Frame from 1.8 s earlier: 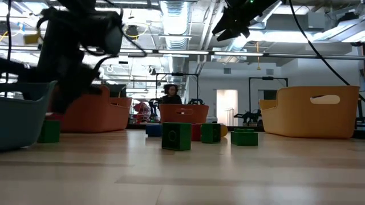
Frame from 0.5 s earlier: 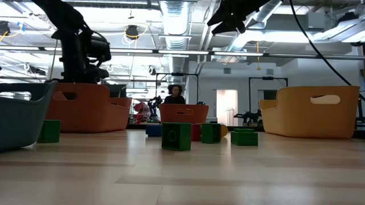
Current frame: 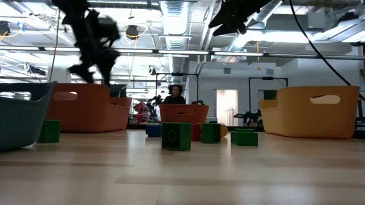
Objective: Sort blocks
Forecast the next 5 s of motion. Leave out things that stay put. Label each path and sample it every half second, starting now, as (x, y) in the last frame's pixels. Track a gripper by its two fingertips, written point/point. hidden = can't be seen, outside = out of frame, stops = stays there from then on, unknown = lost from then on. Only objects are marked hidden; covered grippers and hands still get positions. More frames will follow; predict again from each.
blue block: (155, 130) (155, 130) (155, 130) (155, 130) (151, 131) (150, 110) (136, 32) (67, 45) (1, 79) hidden hidden
robot's left gripper: (97, 91)/(109, 87) (147, 80)/(158, 72) (151, 109)/(166, 105) (151, 123)/(169, 123) (140, 137)/(158, 137) (142, 124)/(149, 123) (137, 44)/(140, 33) outside outside outside (73, 28)/(83, 1)
robot's right gripper: (208, 28)/(213, 35) (209, 33)/(214, 40) (209, 33)/(214, 40) (209, 33)/(214, 40) (209, 33)/(214, 40) (209, 33)/(214, 40) (209, 33)/(214, 40) (209, 32)/(214, 39) (209, 32)/(214, 39) (208, 31)/(212, 39) (207, 29)/(204, 41)

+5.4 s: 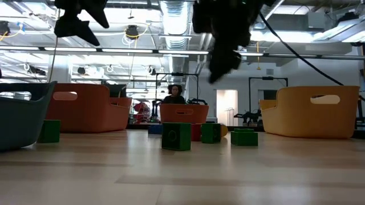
green block: (244, 137) (244, 137) (244, 137) (244, 137) (236, 121) (197, 69) (187, 97) hidden hidden hidden hidden
robot's left gripper: (100, 45)/(108, 29) (111, 37)/(118, 19) (107, 41)/(113, 24) (102, 44)/(108, 28) (97, 43)/(103, 28) (105, 46)/(114, 33) (118, 61)/(129, 49) (125, 65)/(136, 52) (125, 70)/(134, 56) (115, 66)/(122, 50) (112, 63)/(120, 46)
robot's right gripper: (211, 73)/(213, 85) (242, 111)/(241, 117) (246, 122)/(236, 121) (250, 147)/(241, 144) (242, 129)/(240, 130) (189, 67)/(192, 70) (184, 99)/(187, 102) (185, 92)/(189, 97) (178, 36)/(181, 45) (169, 54)/(169, 66) (180, 112)/(180, 115)

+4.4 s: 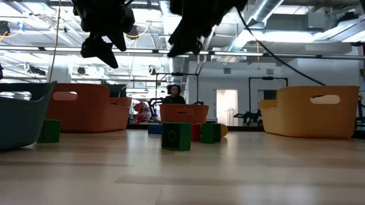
long blue block: hidden hidden hidden hidden hidden (179, 105) (153, 54) (137, 18) (136, 11) hidden hidden
robot's left gripper: (117, 68)/(124, 52) (113, 64)/(121, 47) (108, 64)/(116, 47) (107, 64)/(116, 48) (105, 65)/(113, 48) (106, 57)/(113, 38) (104, 45)/(109, 27) (126, 16)/(121, 0) (136, 18)/(135, 12) outside outside
robot's right gripper: (169, 45)/(169, 58) (176, 100)/(176, 105) (178, 111)/(177, 113) (177, 113)/(176, 114) (191, 132)/(189, 132) (180, 98)/(179, 99) (157, 52)/(157, 55) (144, 20)/(143, 24) (142, 10)/(142, 15) (163, 7)/(162, 23) (160, 26)/(164, 39)

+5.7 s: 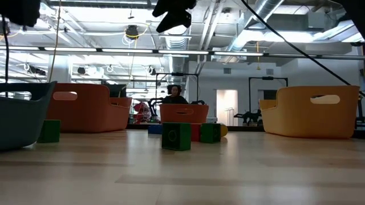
robot's left gripper: outside outside (21, 89)/outside (17, 109)/outside outside outside outside (36, 122)/(32, 124) (73, 117)/(72, 114) (45, 121)/(29, 119) (40, 131)/(25, 133)
robot's right gripper: (155, 16)/(159, 31) (153, 14)/(157, 29) (151, 10)/(157, 27) (147, 4)/(153, 22) outside/(152, 18) stops

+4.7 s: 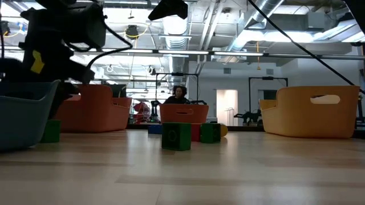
small green block: hidden hidden (96, 69) (135, 43) (147, 32) (150, 22) (152, 23) (165, 39) (180, 62) (189, 95) hidden
robot's left gripper: (42, 128)/(21, 129) (43, 124)/(35, 124) (111, 62)/(111, 59) (138, 47)/(139, 48) (145, 34)/(147, 34) (149, 25)/(152, 25) (151, 21)/(154, 22) (151, 22)/(155, 21) (141, 33)/(150, 29) (141, 36)/(151, 28) (139, 37)/(150, 29)
robot's right gripper: outside/(151, 18) (147, 1)/(153, 20) (153, 9)/(160, 28) (143, 10)/(155, 29) (144, 17)/(155, 34) (143, 18)/(155, 35) (146, 22)/(152, 31) (149, 27)/(153, 32) (181, 70)/(184, 72) (188, 100)/(191, 102) (182, 109)/(189, 113)

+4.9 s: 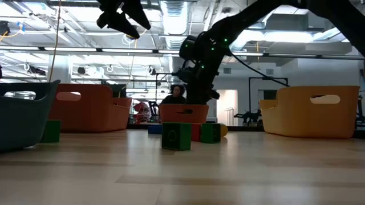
green block: (210, 133) (210, 133) (210, 133) (210, 133) (210, 133) (210, 133) (213, 134) (224, 135) (235, 137) (237, 137) (240, 137)
robot's left gripper: (140, 37)/(150, 29) (137, 42)/(147, 32) (136, 46)/(145, 37) (137, 46)/(145, 36) (136, 46)/(144, 35) (133, 49)/(141, 39) (132, 50)/(139, 40) (129, 51)/(137, 42) stops
robot's right gripper: (184, 110)/(190, 113) (183, 86)/(191, 91) (185, 29)/(184, 42) (215, 75)/(209, 87) (220, 112)/(211, 112) (219, 108)/(208, 107) (207, 118)/(197, 117) (222, 127)/(212, 126) (228, 106)/(217, 108) (247, 122)/(225, 123) (247, 139)/(226, 135)

